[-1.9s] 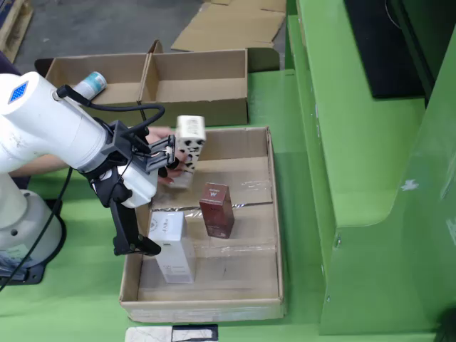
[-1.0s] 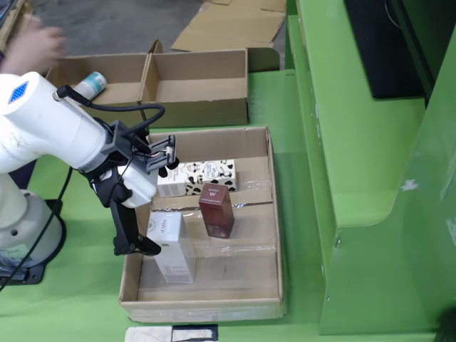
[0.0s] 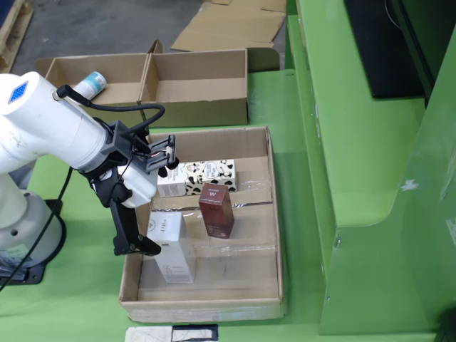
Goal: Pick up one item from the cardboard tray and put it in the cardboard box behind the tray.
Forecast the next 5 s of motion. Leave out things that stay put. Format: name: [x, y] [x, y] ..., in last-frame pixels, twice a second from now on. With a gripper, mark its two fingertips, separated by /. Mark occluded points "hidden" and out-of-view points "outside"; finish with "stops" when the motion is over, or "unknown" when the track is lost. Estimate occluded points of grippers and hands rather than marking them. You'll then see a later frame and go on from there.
robot's right gripper: [166, 185]/[159, 252] [166, 185]/[159, 252] [166, 185]/[159, 252] [166, 185]/[159, 252] [166, 185]/[159, 252] [166, 185]/[159, 252] [170, 186]/[163, 252] [170, 187]/[166, 249] [172, 187]/[168, 249] [174, 193]/[168, 257] [177, 198]/[170, 263]

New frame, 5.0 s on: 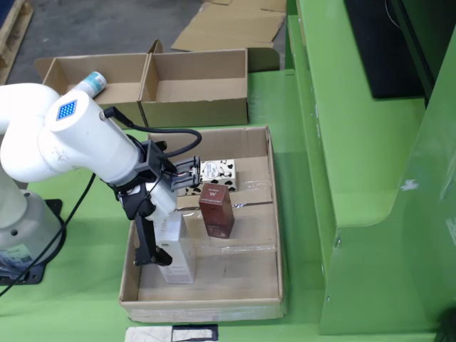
tall white carton: [172, 247] [172, 247] [172, 247] [172, 247] [172, 247] [172, 247] [173, 246] [173, 244] [176, 239] [181, 231] [186, 223]
robot's right gripper: [177, 198]/[170, 263] [178, 201]/[171, 266] [178, 203]/[172, 268] [178, 203]/[172, 267] [178, 203]/[172, 267] [181, 216]/[177, 262] [183, 229]/[181, 254] [183, 229]/[181, 255] [183, 229]/[181, 255] [184, 225]/[182, 250] [189, 210]/[188, 234]

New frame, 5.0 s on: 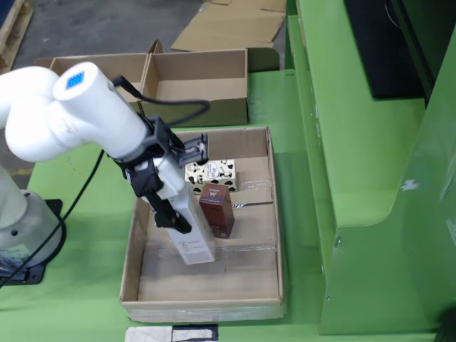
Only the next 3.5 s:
tall white carton: [186, 223] [184, 211] [182, 202] [186, 197] [217, 148] [225, 98] [209, 85] [192, 76]
robot's right gripper: [189, 210]/[188, 234] [191, 191]/[190, 215] [188, 183]/[187, 206] [188, 184]/[188, 206] [215, 131]/[216, 154] [217, 78]/[218, 101] [199, 62]/[205, 81] [179, 55]/[186, 71]

